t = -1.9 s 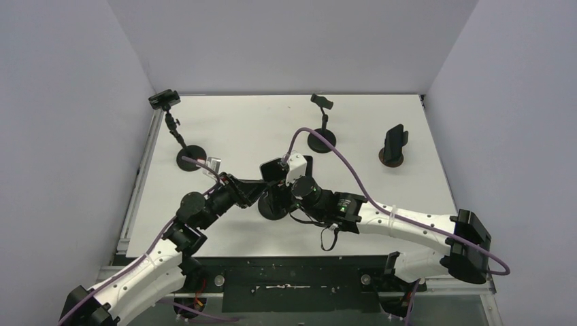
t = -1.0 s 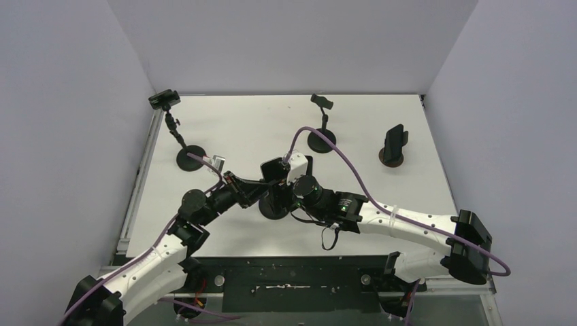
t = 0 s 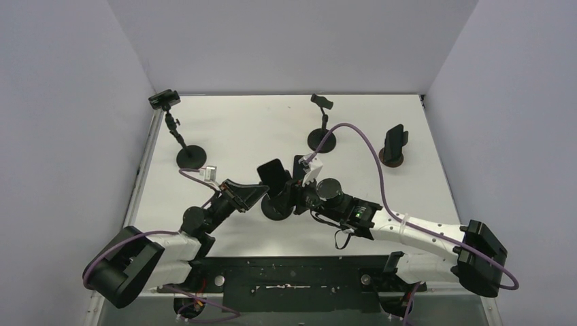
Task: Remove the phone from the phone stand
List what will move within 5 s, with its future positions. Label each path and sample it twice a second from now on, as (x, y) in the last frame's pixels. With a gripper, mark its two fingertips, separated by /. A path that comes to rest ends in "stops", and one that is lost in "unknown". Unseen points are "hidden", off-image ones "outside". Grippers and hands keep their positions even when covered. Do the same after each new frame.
black smartphone: (274, 176) (271, 174) (271, 173) (271, 172) (272, 173) (272, 175) (273, 177) (274, 177) (304, 159) (332, 167) (329, 173)
robot's left gripper: (268, 186)/(268, 186) (264, 185)/(265, 185) (265, 182)/(267, 182) (265, 180)/(267, 181) (266, 180)/(267, 181) (265, 184)/(266, 184) (262, 186)/(263, 186) (262, 184)/(263, 185) (260, 185)/(262, 186) (247, 176)/(257, 182) (228, 168)/(246, 176)
robot's right gripper: (271, 199)/(283, 193) (267, 200)/(288, 189) (267, 200)/(291, 186) (265, 194)/(290, 179) (266, 191)/(283, 180) (265, 196)/(282, 185) (265, 200)/(279, 190) (266, 204)/(278, 193) (286, 171)/(303, 164) (324, 180)/(342, 181) (321, 186)/(338, 187)

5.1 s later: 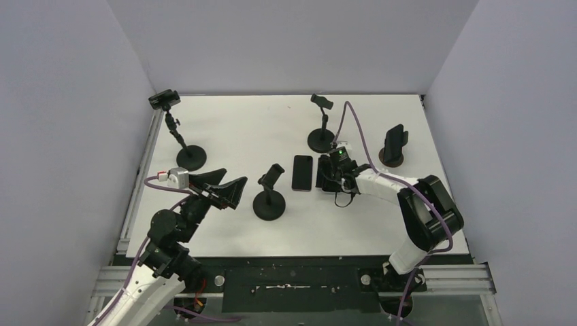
black smartphone: (325, 173) (326, 173) (326, 172) (328, 168) (332, 168) (329, 168) (326, 168) (320, 167) (306, 163) (305, 166) (315, 159)
robot's left gripper: (227, 169)/(246, 176) (226, 169)/(246, 177) (227, 170)/(247, 177) (258, 132)/(272, 139) (296, 145)/(315, 152) (299, 150)/(317, 155) (321, 157)/(324, 158) (318, 156)/(318, 156) (300, 148)/(301, 148) (299, 152)/(299, 152) (247, 122)/(261, 132)
robot's right gripper: (318, 182)/(336, 184) (319, 178)/(336, 179) (322, 188)/(339, 188) (317, 183)/(336, 179) (316, 185)/(334, 178) (313, 185)/(331, 177) (311, 184)/(329, 175) (301, 189)/(323, 174) (305, 175)/(316, 162) (307, 175)/(306, 174) (318, 160)/(319, 159)

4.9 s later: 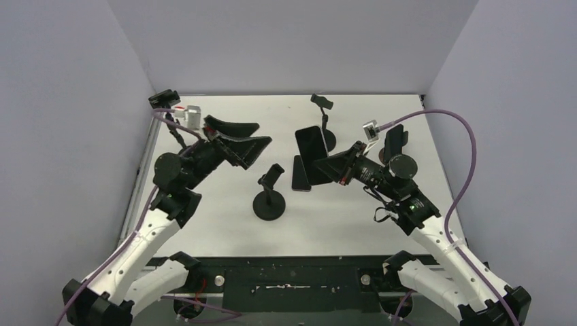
black smartphone: (314, 156) (328, 180) (325, 178) stops
tall black phone stand: (181, 135) (181, 135) (181, 135) (181, 135) (181, 135) (181, 135) (181, 135) (182, 135) (188, 134) (207, 145) (219, 163)
black smartphone: (164, 99) (164, 99) (164, 99) (164, 99) (164, 99) (164, 99) (164, 99) (164, 99) (172, 98) (197, 107) (215, 125)
robot's left gripper: (259, 124)/(270, 137) (183, 144)/(208, 139) (186, 173)/(210, 165) (186, 180)/(211, 171) (179, 171)/(207, 160) (159, 140)/(185, 124) (157, 135)/(180, 123) (160, 121)/(178, 115) (171, 113)/(177, 112) (203, 118)/(209, 119) (209, 137)/(215, 138)
robot's right gripper: (315, 161)/(316, 160) (327, 184)/(328, 184) (323, 181)/(324, 182) (319, 177)/(325, 180) (322, 173)/(339, 182) (322, 167)/(342, 172) (318, 160)/(339, 161) (314, 163)/(336, 161) (309, 162)/(330, 157) (292, 166)/(307, 157) (275, 173)/(288, 163)

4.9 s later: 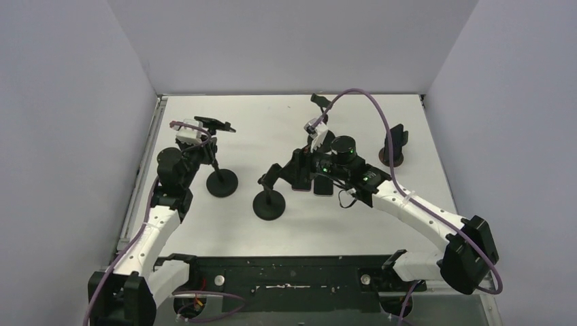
short black phone stand: (270, 193) (269, 192) (269, 192) (269, 192) (269, 192) (274, 174) (278, 139) (279, 130) stops
tall black phone stand: (219, 162) (219, 170) (218, 175) (216, 177) (216, 178) (216, 178) (218, 179) (228, 182) (242, 189) (265, 199) (274, 207)
black smartphone: (215, 124) (217, 132) (217, 139) (217, 141) (217, 144) (217, 145) (220, 147) (230, 151) (249, 161) (269, 175) (280, 185)
robot's left gripper: (209, 136)/(214, 137) (210, 144)/(216, 145) (210, 149)/(216, 150) (208, 151)/(215, 153) (208, 153)/(215, 154) (208, 153)/(214, 155) (210, 154)/(216, 156) (220, 157)/(226, 159) (238, 163)/(243, 167) (262, 173)/(264, 178) (274, 184)/(275, 190)
robot's right gripper: (277, 173)/(289, 163) (273, 166)/(277, 163) (269, 163)/(284, 155) (267, 162)/(284, 160) (263, 170)/(273, 169) (265, 150)/(271, 150) (273, 111)/(278, 113) (272, 100)/(282, 105) (280, 96)/(298, 100) (284, 158)/(295, 136) (268, 196)/(270, 166)

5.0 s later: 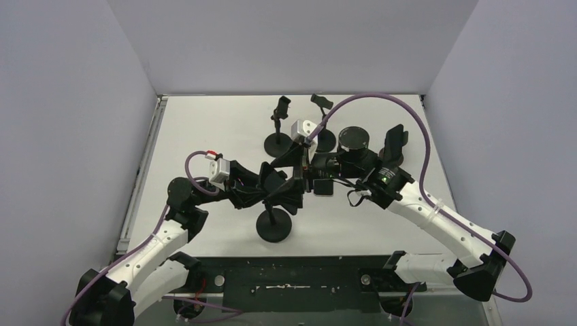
tall black phone stand: (274, 207) (273, 207) (275, 206) (294, 196) stops
robot's left gripper: (274, 184)/(275, 190) (276, 185)/(277, 192) (269, 166)/(276, 191) (226, 152)/(247, 167) (251, 174)/(265, 188) (273, 189)/(279, 203) (282, 185)/(288, 197) (287, 184)/(290, 193) (286, 188)/(287, 191) stops
robot's right gripper: (267, 196)/(270, 166) (259, 199)/(264, 171) (263, 191)/(269, 170) (267, 173)/(284, 157) (269, 173)/(289, 161) (276, 177)/(297, 168) (277, 177)/(298, 168) (276, 177)/(297, 169) (277, 176)/(298, 168) (278, 177)/(297, 171) (280, 180)/(297, 173)

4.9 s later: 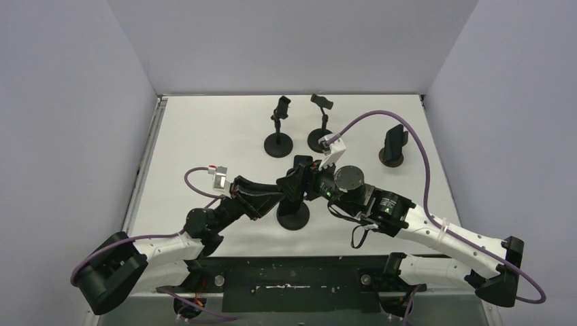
tall black phone stand: (293, 200) (293, 200) (295, 202) (297, 212) stops
black smartphone: (288, 186) (288, 187) (288, 193) (281, 205) (282, 183) (280, 161) (277, 157) (277, 157) (276, 156) (262, 157) (266, 177)
robot's left gripper: (283, 189)/(284, 192) (284, 190)/(284, 193) (284, 190)/(284, 193) (284, 190)/(285, 194) (270, 176)/(276, 194) (233, 148)/(252, 168) (261, 157)/(276, 176) (272, 160)/(277, 166) (278, 163)/(278, 164) (263, 165)/(263, 165) (268, 187)/(268, 187)
robot's right gripper: (280, 179)/(297, 173) (280, 183)/(296, 174) (279, 189)/(293, 178) (271, 196)/(280, 180) (271, 172)/(281, 154) (267, 143)/(285, 133) (262, 141)/(282, 132) (262, 141)/(281, 133) (262, 143)/(282, 135) (289, 143)/(316, 132) (312, 152)/(340, 142)

